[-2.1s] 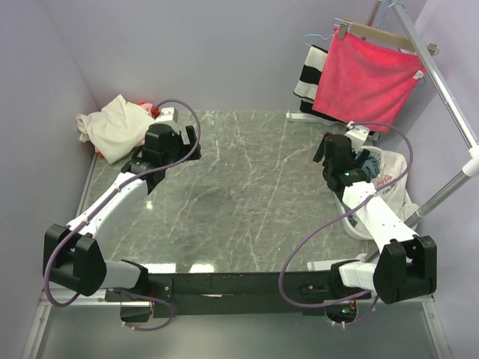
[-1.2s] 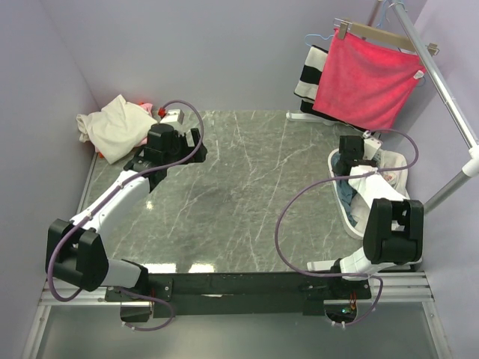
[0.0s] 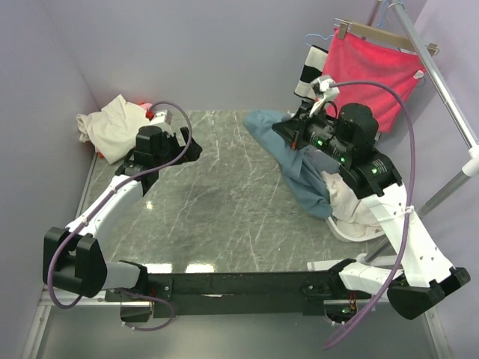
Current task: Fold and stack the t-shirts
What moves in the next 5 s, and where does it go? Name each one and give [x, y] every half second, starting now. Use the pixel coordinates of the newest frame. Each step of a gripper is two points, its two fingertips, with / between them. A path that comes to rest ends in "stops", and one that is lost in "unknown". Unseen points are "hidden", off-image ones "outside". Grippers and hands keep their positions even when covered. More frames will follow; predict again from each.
blue-gray t-shirt: [296, 159] [292, 138] [305, 112] [272, 145] [240, 191] [237, 196] stops
white laundry basket: [351, 194] [338, 194] [332, 194] [332, 194] [332, 194] [336, 194] [355, 193] [377, 194] stops
white t-shirt with red logo: [354, 199] [339, 195] [336, 196] [334, 196] [330, 196] [334, 196] [352, 195] [374, 195] stops
robot's left gripper: [179, 152]/[201, 148] [175, 153]/[198, 148] [177, 151]/[198, 145] [162, 150]/[184, 141] [162, 153]/[184, 145] [166, 156]/[187, 148] [167, 158]/[188, 150] [168, 162]/[190, 154] [168, 164]/[189, 156] [163, 182]/[184, 170] [165, 184]/[185, 172]
robot's right gripper: [274, 124]/[274, 124] [313, 84]/[313, 84] [350, 14]/[350, 14] [243, 88]/[243, 88] [244, 150]/[264, 149] [254, 185]/[274, 186] [286, 189]/[307, 195] [306, 186]/[328, 194] [281, 172]/[303, 174] [221, 168]/[241, 160] [227, 173]/[227, 173]

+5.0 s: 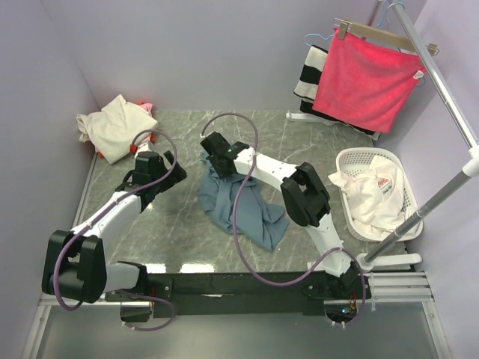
blue-gray t-shirt: [238, 197] [245, 188] [259, 194] [261, 194] [215, 149] [231, 178] [230, 216] [228, 222] [228, 223] [227, 219] [227, 211]
robot's left gripper: [165, 184]/[185, 172] [174, 183]/[193, 173] [206, 181]/[225, 175] [228, 186]/[228, 186] [156, 101]/[156, 101] [186, 172]/[186, 172] [195, 222]/[208, 223] [182, 180]/[205, 175] [175, 184]/[197, 177] [185, 192]/[197, 188] [191, 171]/[191, 171]
robot's right gripper: [227, 173]/[227, 173] [285, 132]/[285, 132] [308, 164]/[308, 164] [306, 165]/[306, 165] [308, 143]/[308, 143] [304, 171]/[304, 171] [296, 194]/[319, 195] [285, 183]/[308, 183] [275, 188]/[296, 185] [276, 196]/[285, 194] [286, 171]/[286, 171]

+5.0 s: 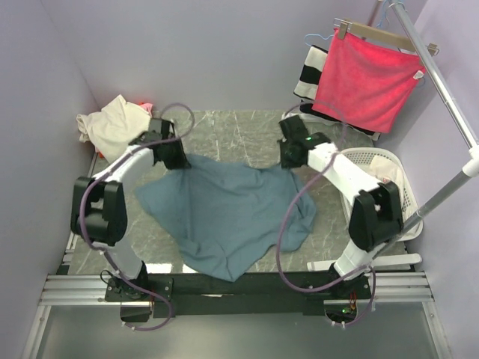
blue-gray t-shirt: [227, 211] [225, 155] [216, 174] [232, 190] [245, 203] [245, 202] [240, 195] [233, 184] [232, 176] [239, 206] [259, 234]
robot's left gripper: [189, 166]/[189, 166] [161, 131]/[162, 131] [170, 158]/[170, 158] [183, 201]/[183, 201] [184, 202]/[184, 202] [185, 201]/[185, 201] [185, 201]/[185, 201] [187, 157]/[187, 157] [188, 134]/[189, 134] [139, 104]/[149, 106] [187, 176]/[193, 175]
robot's right gripper: [288, 166]/[288, 166] [305, 129]/[305, 129] [289, 167]/[289, 167] [258, 200]/[278, 196] [238, 193]/[255, 187] [224, 189]/[239, 182] [228, 188]/[228, 188] [263, 147]/[263, 147] [278, 150]/[278, 150] [296, 162]/[296, 162] [273, 168]/[273, 168]

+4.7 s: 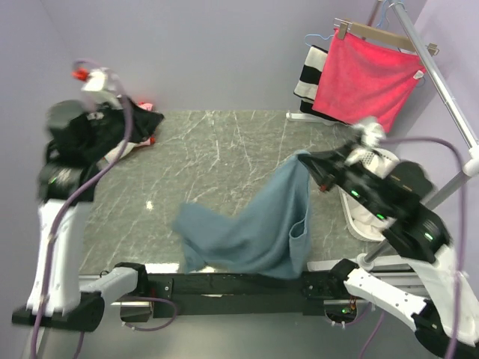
blue-gray t-shirt: [254, 230] [262, 237] [268, 244] [267, 243] [266, 241] [266, 241] [266, 241] [263, 237] [243, 172] [230, 192] [234, 223]
robot's left gripper: [157, 114]/[164, 114] [194, 197]/[202, 196] [194, 220]/[203, 219] [199, 226]/[208, 226] [194, 219]/[205, 219] [194, 216]/[204, 216] [197, 220]/[202, 220] [203, 208]/[203, 208] [131, 110]/[131, 110] [97, 135]/[97, 135] [138, 107]/[140, 106]
robot's right gripper: [297, 151]/[297, 151] [278, 176]/[278, 176] [278, 169]/[278, 169] [278, 168]/[278, 168] [279, 168]/[279, 168] [278, 168]/[278, 168] [279, 167]/[279, 167] [287, 165]/[287, 165] [345, 143]/[345, 143] [362, 151]/[362, 151] [317, 130]/[317, 130]

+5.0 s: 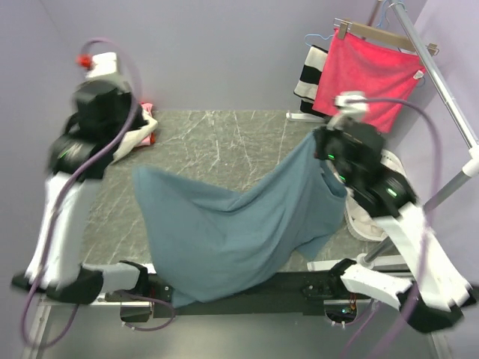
blue-gray t-shirt: [234, 224] [242, 230] [242, 230] [242, 230] [242, 230] [240, 225] [241, 187] [240, 182] [239, 193] stops
robot's left gripper: [138, 107]/[140, 107] [144, 126]/[150, 124] [160, 193]/[172, 189] [159, 202]/[171, 200] [158, 206]/[171, 205] [168, 202]/[168, 202] [130, 107]/[130, 107] [155, 188]/[155, 188] [163, 194]/[163, 194] stops
robot's right gripper: [317, 130]/[317, 130] [301, 137]/[301, 137] [295, 139]/[295, 139] [291, 142]/[291, 142] [291, 142]/[291, 142] [293, 141]/[293, 141] [323, 129]/[323, 129] [273, 199]/[273, 199] [269, 191]/[284, 188] [268, 190]/[280, 189] [269, 204]/[273, 204]

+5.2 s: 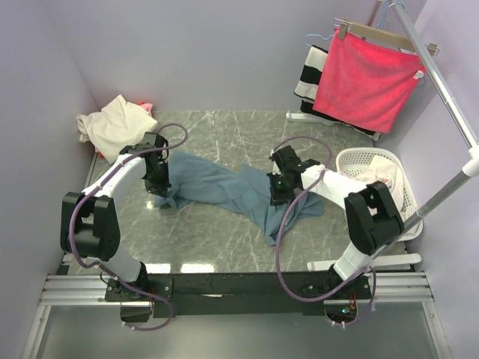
blue-gray t-shirt: [239, 193] [253, 182] [242, 191] [237, 195] [236, 196] [236, 197] [236, 191] [234, 178] [251, 211] [265, 245] [266, 248]
robot's left gripper: [165, 195]/[165, 195] [152, 167]/[152, 167] [144, 166]/[144, 166] [148, 171]/[148, 171] [149, 173]/[149, 173] [150, 176]/[150, 176] [143, 162]/[143, 162] [82, 120]/[84, 119] [95, 120]/[99, 119] [165, 159]/[166, 158] [214, 221]/[222, 222]
robot's right gripper: [272, 203]/[272, 203] [294, 157]/[294, 157] [268, 192]/[268, 192] [264, 198]/[280, 194] [274, 191]/[287, 189] [274, 196]/[275, 196] [297, 157]/[297, 157] [346, 145]/[346, 145] [346, 122]/[346, 122] [284, 151]/[284, 151] [286, 142]/[286, 142]

